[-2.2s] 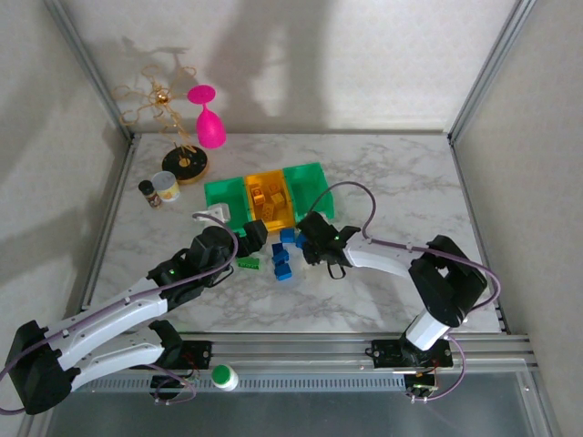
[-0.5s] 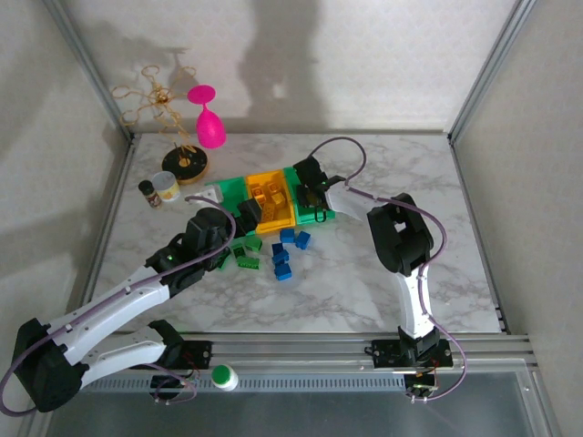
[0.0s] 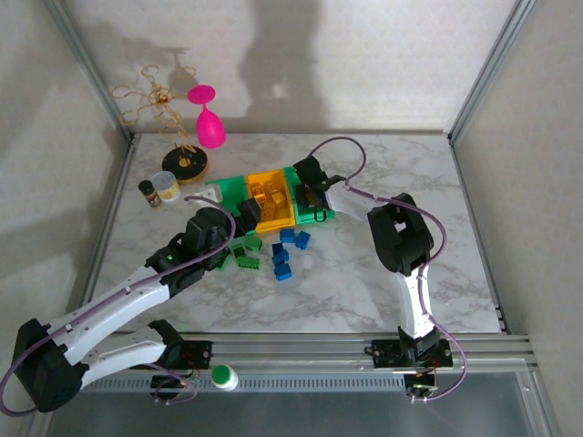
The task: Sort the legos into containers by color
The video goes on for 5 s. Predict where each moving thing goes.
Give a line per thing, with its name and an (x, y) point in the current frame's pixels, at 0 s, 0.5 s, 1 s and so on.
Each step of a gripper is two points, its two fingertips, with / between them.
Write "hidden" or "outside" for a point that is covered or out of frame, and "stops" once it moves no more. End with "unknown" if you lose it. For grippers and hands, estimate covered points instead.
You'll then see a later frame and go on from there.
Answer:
robot's left gripper: (221, 210)/(251, 200) (220, 209)/(250, 199) (218, 209)/(248, 199) (223, 222)/(252, 214) (223, 226)/(252, 218) (222, 226)/(251, 217) (222, 226)/(250, 217) (222, 226)/(251, 217) (224, 225)/(253, 216) (227, 215)/(258, 207) (225, 212)/(256, 204)
robot's right gripper: (303, 197)/(316, 196) (304, 193)/(313, 193) (309, 190)/(319, 190) (299, 229)/(313, 229) (294, 238)/(313, 240) (297, 237)/(313, 239) (303, 239)/(317, 240) (304, 241)/(314, 241) (311, 223)/(321, 224) (308, 188)/(318, 189) (305, 190)/(315, 190)

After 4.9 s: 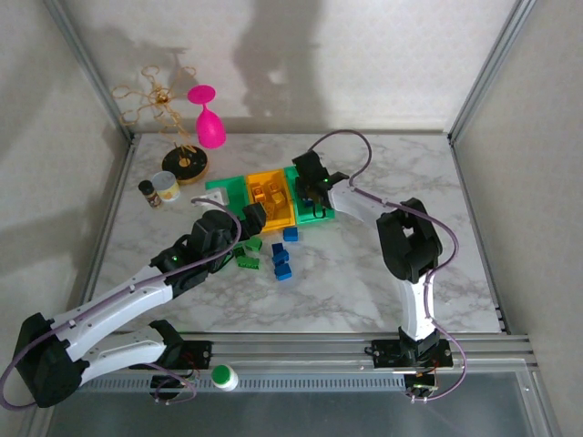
robot's left gripper: (226, 213)/(256, 204) (225, 212)/(255, 203) (224, 212)/(254, 203) (214, 217)/(243, 207) (213, 228)/(241, 218) (213, 228)/(241, 218) (213, 228)/(241, 218) (214, 229)/(242, 218) (214, 224)/(243, 214) (217, 218)/(246, 207) (217, 218)/(246, 208)
robot's right gripper: (305, 187)/(314, 187) (302, 190)/(317, 190) (304, 174)/(321, 174) (292, 215)/(311, 214) (281, 239)/(301, 236) (279, 234)/(299, 233) (283, 234)/(300, 233) (285, 233)/(299, 233) (296, 221)/(310, 221) (307, 199)/(319, 200) (309, 193)/(320, 194)

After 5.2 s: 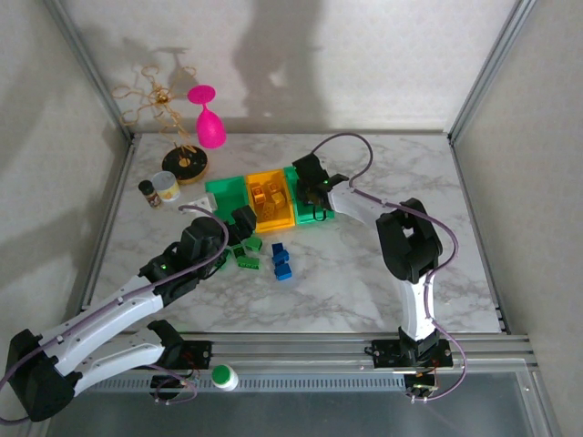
robot's left gripper: (217, 218)/(246, 208) (218, 214)/(248, 204) (223, 218)/(252, 210) (225, 235)/(254, 230) (219, 243)/(249, 238) (217, 245)/(247, 241) (217, 245)/(247, 241) (219, 238)/(250, 235) (229, 224)/(260, 222) (236, 213)/(268, 210) (233, 207)/(265, 202)
robot's right gripper: (304, 191)/(317, 192) (302, 188)/(318, 189) (304, 200)/(323, 200) (279, 246)/(301, 243) (270, 261)/(294, 256) (271, 259)/(288, 252) (273, 257)/(287, 252) (280, 239)/(294, 235) (297, 207)/(312, 206) (304, 186)/(318, 185) (302, 180)/(316, 180)

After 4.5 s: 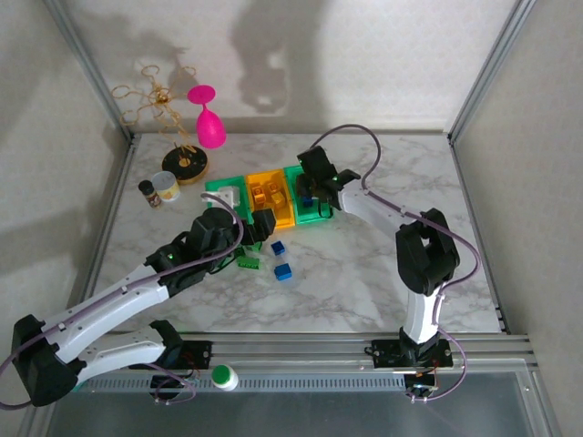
robot's left gripper: (236, 213)/(268, 210) (233, 207)/(265, 202) (232, 206)/(263, 201) (231, 205)/(262, 200) (224, 220)/(253, 216) (216, 231)/(246, 226) (215, 233)/(244, 228) (215, 234)/(244, 228) (214, 234)/(244, 228) (220, 226)/(250, 220) (228, 220)/(258, 213)
robot's right gripper: (304, 186)/(317, 185) (303, 180)/(316, 180) (298, 176)/(315, 175) (300, 172)/(320, 171) (286, 226)/(308, 222) (276, 250)/(293, 245) (271, 248)/(285, 244) (273, 248)/(283, 245) (273, 244)/(283, 241) (294, 215)/(304, 213) (305, 189)/(314, 188)

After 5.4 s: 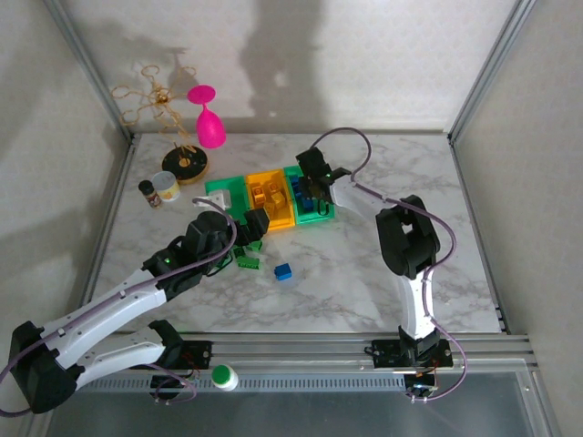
robot's left gripper: (232, 217)/(262, 211) (231, 217)/(261, 211) (232, 214)/(262, 208) (219, 218)/(250, 212) (209, 235)/(239, 228) (205, 237)/(235, 228) (206, 237)/(235, 228) (208, 236)/(237, 228) (215, 227)/(245, 219) (223, 219)/(253, 212) (224, 218)/(254, 211)
robot's right gripper: (308, 188)/(318, 188) (305, 186)/(317, 185) (304, 182)/(318, 181) (295, 210)/(313, 208) (275, 260)/(297, 255) (275, 273)/(295, 268) (279, 273)/(293, 269) (281, 256)/(296, 253) (304, 204)/(318, 203) (309, 189)/(323, 189) (306, 186)/(320, 186)

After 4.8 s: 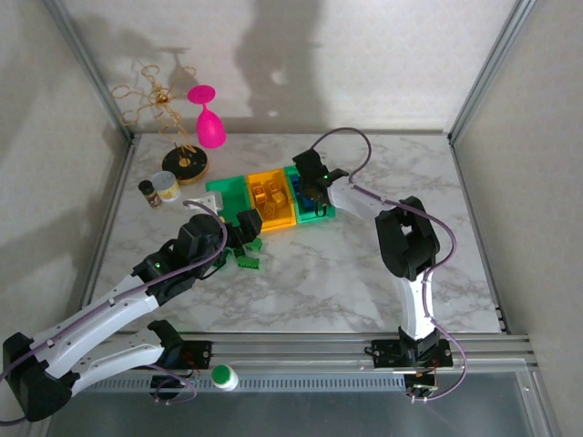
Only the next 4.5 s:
long green lego brick: (248, 262) (248, 262) (248, 262) (248, 262) (248, 262) (248, 262) (249, 265) (252, 272) stops
robot's left gripper: (224, 218)/(254, 211) (224, 218)/(254, 211) (222, 218)/(252, 211) (206, 230)/(236, 221) (201, 246)/(227, 237) (202, 253)/(227, 246) (206, 263)/(228, 257) (216, 257)/(238, 253) (217, 259)/(235, 256) (219, 258)/(230, 256)
robot's right gripper: (308, 187)/(322, 187) (305, 186)/(320, 186) (301, 176)/(319, 176) (291, 209)/(314, 208) (261, 242)/(290, 237) (263, 247)/(295, 243) (265, 247)/(296, 243) stops

